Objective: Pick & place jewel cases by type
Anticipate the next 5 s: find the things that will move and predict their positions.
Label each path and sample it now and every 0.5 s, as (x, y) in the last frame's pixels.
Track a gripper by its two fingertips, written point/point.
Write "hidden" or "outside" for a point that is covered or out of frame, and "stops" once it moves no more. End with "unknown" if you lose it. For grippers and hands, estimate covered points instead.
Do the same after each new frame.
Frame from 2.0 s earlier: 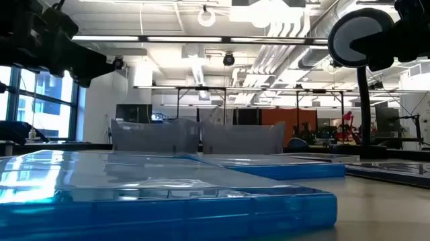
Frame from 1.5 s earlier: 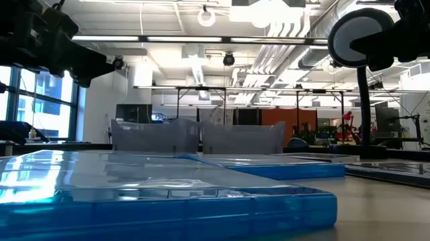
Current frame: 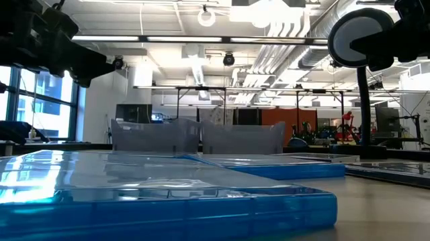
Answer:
left gripper: (115, 68)/(106, 58) (115, 68)/(106, 58) (115, 68)/(106, 58) (115, 68)/(106, 58) (115, 68)/(106, 58) (115, 68)/(106, 58) (115, 68)/(106, 58) (115, 67)/(106, 57) (115, 62)/(107, 50) (117, 61)/(109, 47) (126, 54)/(117, 43)
right gripper: (350, 46)/(353, 43) (350, 46)/(353, 43) (350, 46)/(353, 43) (350, 46)/(353, 43) (350, 46)/(353, 43) (350, 46)/(353, 43) (350, 46)/(353, 43) (350, 45)/(353, 42) (349, 43)/(353, 40) (350, 21)/(354, 18) (352, 3)/(355, 1)

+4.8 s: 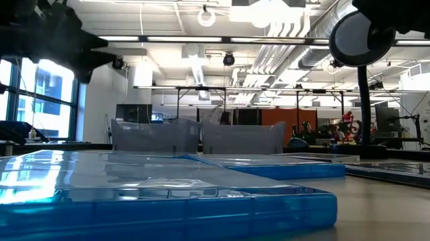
blue translucent disc case: (151, 193) (151, 193) (151, 193) (151, 193) (151, 193) (151, 193) (156, 195) (163, 175) (170, 128) (176, 90) (183, 57)
left gripper: (117, 57)/(108, 43) (139, 51)/(130, 44) (108, 48)/(102, 42) (57, 91)/(52, 87) (52, 113)/(48, 109) (69, 124)/(65, 119) (71, 150)/(69, 144) (87, 153)/(101, 131) (99, 153)/(117, 115) (117, 119)/(129, 88) (137, 77)/(141, 57)
right gripper: (352, 3)/(355, 1) outside (267, 1)/(271, 0) (267, 28)/(269, 24) (283, 97)/(281, 92) (304, 145)/(299, 139) (316, 164)/(309, 157) (299, 179)/(289, 171) (295, 170)/(286, 163) outside outside

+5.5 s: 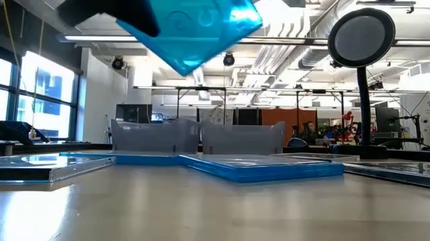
blue translucent disc case: (189, 23) (156, 72) (151, 97) (155, 103) (152, 113) (152, 125) (144, 132) (141, 135) stops
gray translucent plastic bin: (156, 137) (156, 137) (156, 137) (155, 137) (155, 137) (151, 137) (147, 137) stops
left gripper: (157, 35)/(153, 27) (133, 74)/(138, 66) (129, 94)/(135, 87) (131, 100)/(135, 93) (129, 109)/(133, 101) (130, 116)/(134, 108) (106, 115)/(114, 109) (103, 100)/(113, 94) (146, 102)/(158, 96) (168, 113)/(182, 104) (189, 124)/(206, 113)
right gripper: outside outside outside outside outside outside outside outside (271, 74)/(268, 72) (286, 99)/(281, 96) (302, 123)/(293, 121)

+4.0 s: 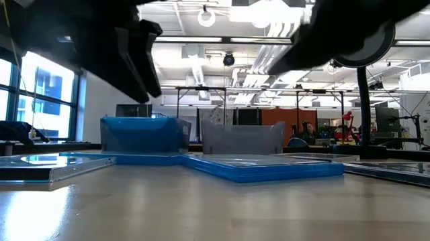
blue translucent disc case: (261, 167) (261, 167) (261, 167) (261, 167) (262, 167) (264, 155) (262, 143) (250, 127) (231, 104) (208, 92) (178, 95)
left gripper: (146, 102)/(158, 96) (168, 113)/(182, 104) (189, 124)/(206, 113) (211, 135)/(230, 121) (198, 162)/(221, 148) (214, 163)/(228, 140) (224, 152)/(232, 121) (218, 130)/(223, 101) (205, 101)/(205, 78) (188, 84)/(187, 67) (166, 88)/(166, 74)
right gripper: (271, 74)/(268, 72) (286, 99)/(281, 96) (302, 123)/(293, 121) (318, 147)/(306, 145) (327, 161)/(311, 158) (321, 161)/(305, 156) (315, 163)/(300, 156) (304, 139)/(292, 132) (288, 97)/(281, 91) (278, 71)/(274, 66) outside

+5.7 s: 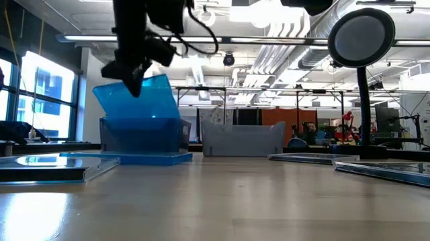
blue translucent disc case: (138, 103) (138, 117) (139, 131) stops
blue translucent disc case: (128, 158) (128, 158) (128, 158) (128, 158) (129, 158) (159, 161) (225, 168) (245, 170) (247, 170) (252, 170) (258, 169)
clear jewel case with black spine: (54, 168) (54, 168) (54, 168) (54, 168) (54, 168) (49, 169) (42, 171) stops
left gripper: (136, 97)/(139, 88) (135, 106)/(140, 98) (119, 108)/(130, 102) (99, 103)/(110, 94) (87, 123)/(98, 112) (90, 136)/(100, 124) (107, 137)/(116, 128) (154, 154)/(172, 143) (185, 165)/(203, 144) (196, 168)/(213, 146) (202, 171)/(220, 150)
right gripper: outside outside (271, 25)/(269, 21) (201, 95)/(198, 92) (184, 139)/(180, 136) (214, 150)/(209, 147) (288, 138)/(283, 136) (289, 118)/(284, 116) (288, 149)/(283, 146) (292, 158)/(285, 156) (296, 159)/(287, 157)

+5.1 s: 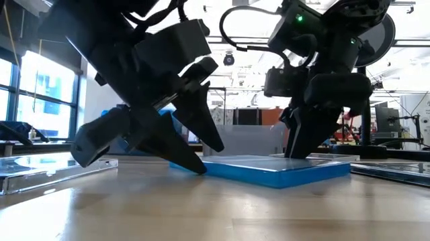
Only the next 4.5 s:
blue translucent disc case: (259, 169) (253, 169) (243, 123) (267, 138) (255, 117) (216, 104) (169, 82) (148, 82) (138, 98) (141, 121)
left gripper: (204, 172)/(221, 151) (201, 176)/(224, 151) (224, 146)/(221, 102) (226, 141)/(225, 96) (224, 121)/(211, 91) (194, 101)/(185, 75) (158, 78)/(155, 61) (146, 78)/(149, 66) (139, 90)/(142, 80) (134, 99)/(138, 93)
right gripper: (297, 159)/(287, 157) (291, 155)/(281, 153) (296, 155)/(282, 157) (304, 158)/(291, 156) (298, 158)/(287, 156) (298, 122)/(293, 118) (303, 68)/(300, 65) stops

